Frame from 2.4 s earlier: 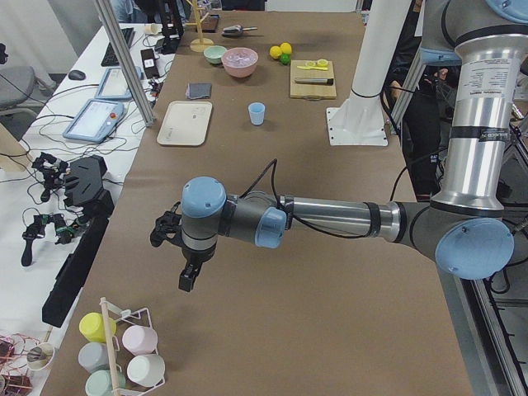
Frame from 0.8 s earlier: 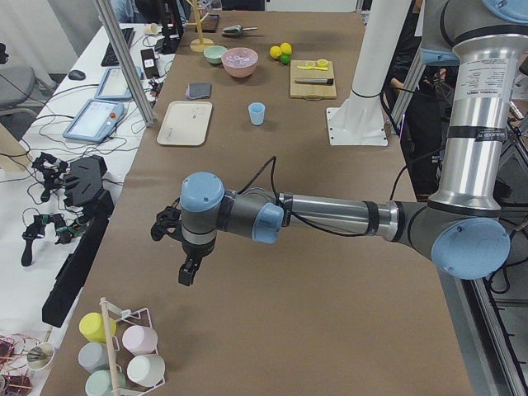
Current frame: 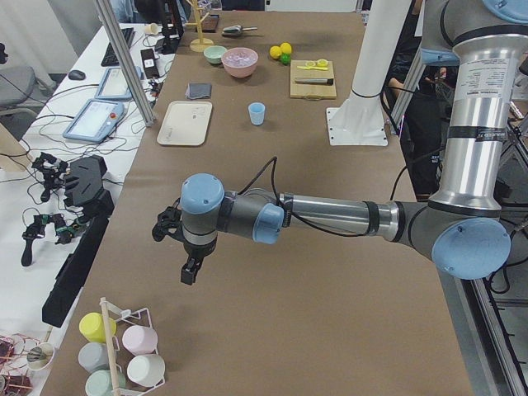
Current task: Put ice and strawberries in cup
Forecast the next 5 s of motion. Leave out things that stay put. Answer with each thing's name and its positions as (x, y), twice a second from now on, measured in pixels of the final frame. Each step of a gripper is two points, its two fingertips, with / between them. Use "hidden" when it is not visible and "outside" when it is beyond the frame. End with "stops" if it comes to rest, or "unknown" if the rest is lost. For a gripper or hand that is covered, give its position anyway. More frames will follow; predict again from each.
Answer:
robot's right gripper: (268, 6)/outside (268, 7)/(271, 0) (268, 7)/(271, 1) (268, 9)/(270, 2) (267, 11)/(269, 5) (257, 15)/(259, 10) (246, 34)/(248, 28) (241, 50)/(242, 42) (238, 55)/(240, 47) (240, 61)/(241, 53) (241, 65)/(242, 57)

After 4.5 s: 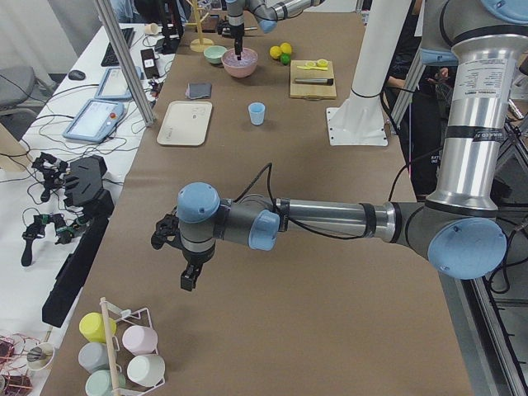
clear ice cube: (241, 64) (241, 64) (241, 64) (241, 64) (241, 64) (241, 64) (241, 63) (236, 54) (235, 63) (239, 74) (247, 86)
robot's right gripper: (239, 61)/(241, 53) (241, 65)/(242, 57) (241, 68)/(242, 60) (241, 68)/(242, 60) (242, 68)/(243, 61) (243, 68)/(243, 64) (242, 65)/(242, 62) (236, 55)/(236, 53) (230, 60)/(231, 58) (241, 85)/(242, 83) (255, 101)/(255, 99)

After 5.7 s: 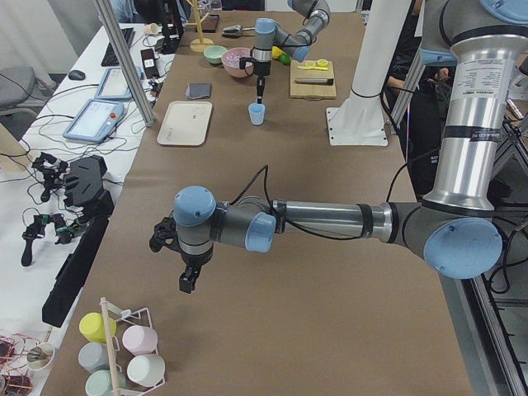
robot's right gripper: (258, 105)/(259, 103) (255, 105)/(255, 102) (253, 103)/(254, 97) (242, 89)/(243, 83) (236, 67)/(237, 59) (237, 51)/(237, 43) (241, 55)/(241, 45) (246, 63)/(246, 54) (250, 65)/(249, 57) stops

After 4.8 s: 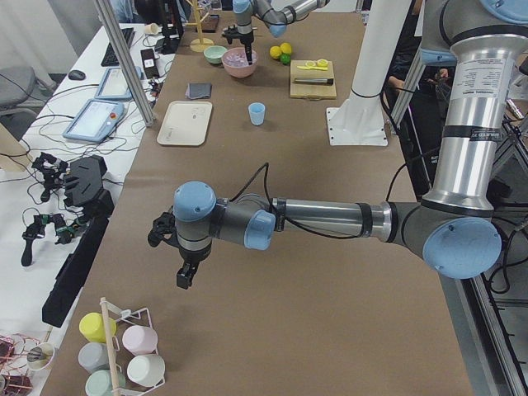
clear ice cube: (249, 64) (249, 64) (249, 63) (249, 62) (249, 60) (250, 69) (251, 82) (251, 94) (254, 101) hidden hidden
robot's left gripper: (188, 284)/(202, 256) (188, 284)/(203, 256) (189, 284)/(203, 257) (189, 284)/(204, 256) (189, 284)/(204, 256) (190, 284)/(204, 257) (190, 287)/(205, 259) (192, 292)/(206, 264) (194, 296)/(207, 268) stops
robot's right gripper: (251, 66)/(250, 58) (251, 67)/(250, 59) (251, 67)/(251, 59) (251, 65)/(251, 62) (250, 62)/(250, 59) (245, 56)/(244, 54) (244, 70)/(244, 68) (251, 96)/(251, 94) (254, 103)/(254, 101) (253, 106)/(254, 101) (249, 91)/(251, 85)

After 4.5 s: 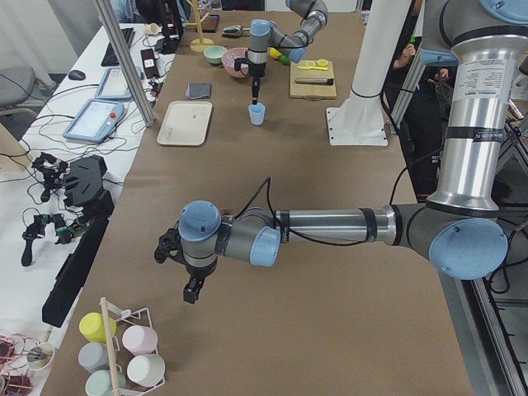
robot's right gripper: (253, 106)/(254, 101) (249, 92)/(251, 86) (240, 68)/(242, 60) (235, 55)/(242, 47) (234, 57)/(243, 50) (234, 66)/(243, 59) (237, 67)/(245, 61) (239, 68)/(246, 61) (240, 68)/(246, 63) stops

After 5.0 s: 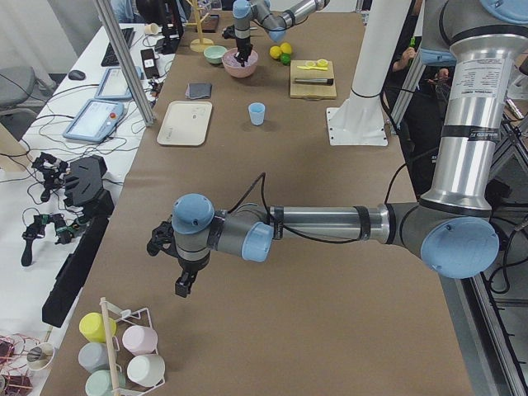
clear ice cube: (244, 64) (240, 55) (236, 48) (250, 73) (260, 93) (261, 102) hidden hidden hidden hidden hidden
robot's left gripper: (187, 291)/(201, 264) (186, 291)/(201, 264) (188, 295)/(202, 267) (188, 300)/(202, 271) (190, 305)/(204, 277) (191, 307)/(204, 278) (191, 308)/(205, 279) (191, 308)/(204, 279) (187, 297)/(202, 269) (190, 262)/(206, 237) (209, 230)/(218, 207)
robot's right gripper: (243, 68)/(246, 65) (238, 55)/(240, 53) (235, 51)/(237, 49) (247, 76)/(249, 75) (259, 96)/(260, 95) (259, 106)/(260, 104) (259, 107)/(260, 106) (256, 106)/(258, 103) (251, 93)/(255, 88) (251, 71)/(255, 67) (249, 58)/(252, 54)

